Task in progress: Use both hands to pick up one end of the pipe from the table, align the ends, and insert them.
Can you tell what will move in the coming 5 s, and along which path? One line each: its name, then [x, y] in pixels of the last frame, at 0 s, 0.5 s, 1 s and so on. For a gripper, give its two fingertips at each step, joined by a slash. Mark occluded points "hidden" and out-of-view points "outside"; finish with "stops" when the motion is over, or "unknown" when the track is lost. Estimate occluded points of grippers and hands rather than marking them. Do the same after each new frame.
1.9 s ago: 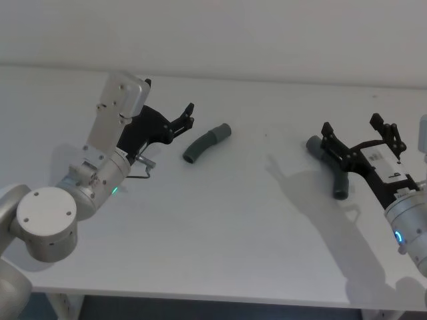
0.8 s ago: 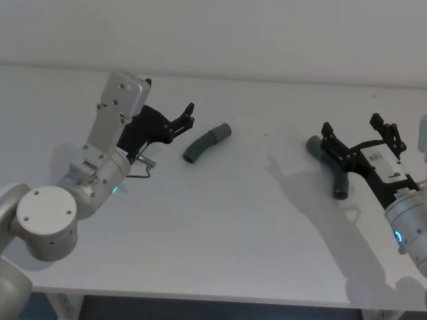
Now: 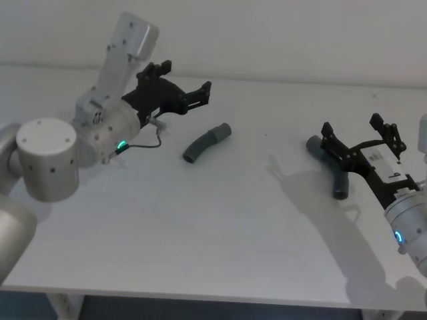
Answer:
robot's left gripper: [171, 64]/[209, 86] [190, 75]/[223, 99] [195, 85]/[226, 111] [198, 96]/[227, 123] [196, 110]/[224, 137] [191, 117]/[219, 143] [194, 118]/[222, 143] [196, 120]/[224, 144] [195, 123]/[223, 146] [197, 125]/[221, 145] [204, 131]/[215, 140]

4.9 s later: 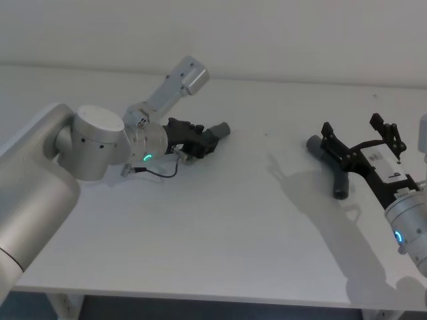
gray corrugated pipe with socket end: [332, 165] [332, 165] [332, 165] [332, 165] [332, 165] [332, 165] [332, 165] [332, 165] [332, 165] [326, 163] [322, 156]
robot's right gripper: [326, 124]/[373, 115] [326, 125]/[372, 115] [319, 137]/[363, 127] [319, 149]/[361, 141] [318, 155]/[358, 148] [314, 156]/[353, 150] [313, 158]/[351, 152] [312, 162]/[350, 156] [315, 163]/[344, 158] [324, 162]/[336, 160] [324, 162]/[334, 160]

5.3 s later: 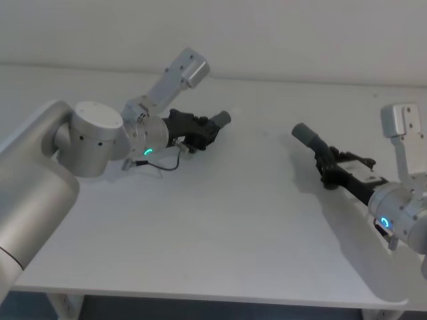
gray corrugated pipe with white connector: [209, 129] [217, 103] [222, 94] [223, 99] [222, 111] [217, 118] [211, 121] [210, 126] [207, 129] stops
gray corrugated pipe with socket end: [319, 151] [304, 124] [296, 120] [294, 130] [295, 139] [297, 148] [300, 155] [300, 153] [298, 153] stops
robot's left gripper: [207, 123]/[216, 130] [215, 96]/[224, 105] [220, 87]/[228, 97] [222, 89]/[228, 101] [225, 104]/[227, 117] [217, 110]/[218, 123] [214, 113]/[215, 126] [212, 118]/[213, 131] [210, 120]/[211, 133] [206, 121]/[207, 134] [205, 125]/[206, 137]
robot's right gripper: [318, 150]/[328, 149] [305, 123]/[315, 121] [296, 121]/[305, 117] [294, 131]/[301, 125] [295, 140]/[301, 133] [298, 152]/[305, 144] [300, 157]/[306, 149] stops

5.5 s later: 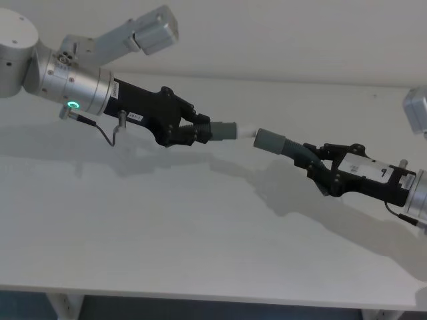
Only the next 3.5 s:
gray corrugated pipe with white connector: [206, 132] [207, 133] [206, 137] [203, 139] [203, 138] [206, 137] [208, 141] [209, 145]
robot's left gripper: [208, 124]/[209, 136] [209, 125]/[210, 137] [208, 129]/[209, 141] [205, 132]/[206, 144] [205, 130]/[206, 143] [208, 129]/[210, 141] [210, 133]/[211, 145] [211, 139]/[213, 151]

